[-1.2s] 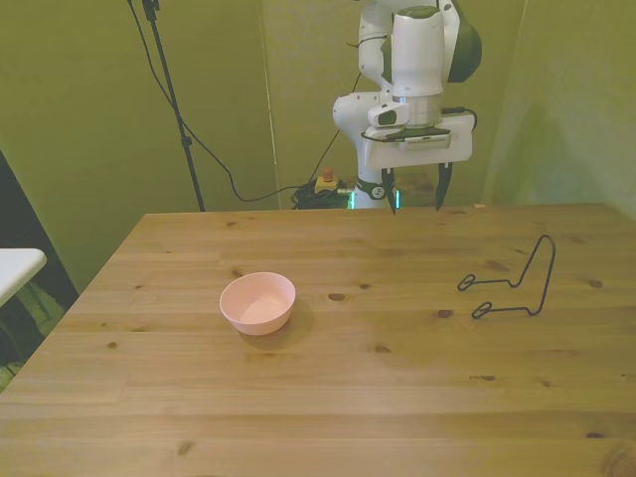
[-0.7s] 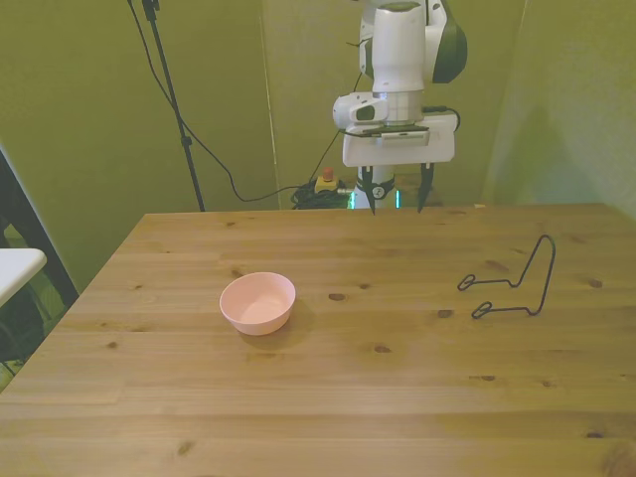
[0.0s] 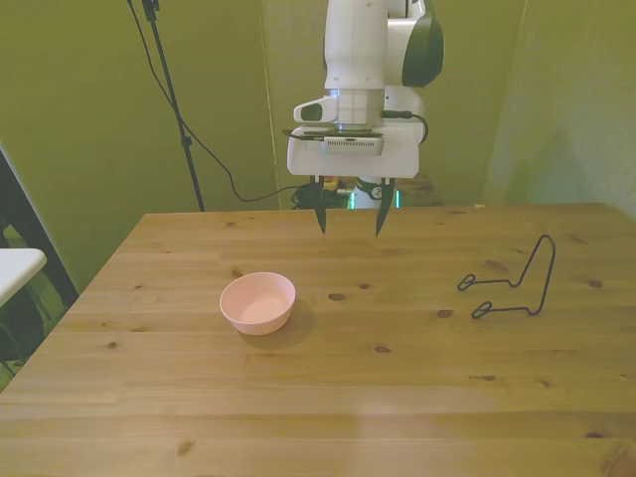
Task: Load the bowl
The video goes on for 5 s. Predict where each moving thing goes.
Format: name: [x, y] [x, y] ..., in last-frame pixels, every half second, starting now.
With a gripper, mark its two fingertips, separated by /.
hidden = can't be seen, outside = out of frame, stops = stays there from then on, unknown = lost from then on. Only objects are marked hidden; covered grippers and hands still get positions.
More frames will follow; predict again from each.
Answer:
pink bowl: [257, 303] [257, 303] [257, 303] [257, 303] [257, 303] [260, 302] [284, 284] [355, 255] [434, 245] [471, 239] [491, 242]
gripper: [325, 232]/[373, 234] [282, 264]/[328, 273] [275, 296]/[320, 308] [278, 302]/[321, 313] [284, 300]/[310, 307] [293, 304]/[299, 306] [302, 296]/[302, 296] [396, 229]/[396, 229] [464, 221]/[464, 221] [495, 207]/[495, 207] [515, 212]/[515, 212]

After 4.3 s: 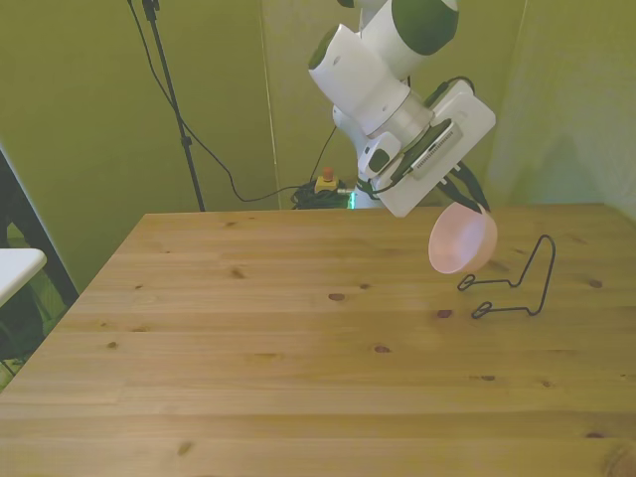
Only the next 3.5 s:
pink bowl: [463, 237] [483, 241] [503, 244] [510, 250] [508, 257] [507, 264] [506, 269] [506, 272]
gripper: [481, 210]/[481, 210] [508, 211]/[508, 211] [519, 212]/[519, 212] [520, 218]/[520, 218] [516, 225]/[516, 225] [515, 231]/[515, 231] [516, 235]/[516, 235] [514, 238]/[522, 226]

